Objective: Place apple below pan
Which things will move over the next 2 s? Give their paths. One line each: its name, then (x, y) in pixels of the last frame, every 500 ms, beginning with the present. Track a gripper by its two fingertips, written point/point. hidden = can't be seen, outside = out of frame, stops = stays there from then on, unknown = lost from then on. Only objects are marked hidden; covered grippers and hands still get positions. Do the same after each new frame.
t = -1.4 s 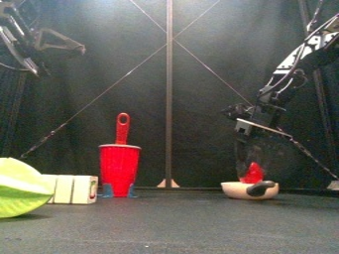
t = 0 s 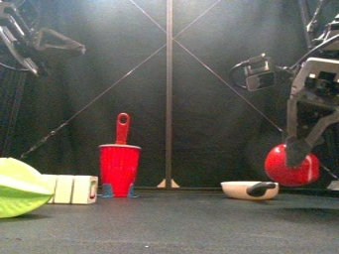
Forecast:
red apple: (292, 165) (294, 172) (297, 181) (299, 188) (298, 188)
right gripper: (292, 168)/(290, 164) (296, 175)/(293, 171) (297, 181)/(293, 176) (296, 183)/(292, 179) (296, 184)/(292, 179)

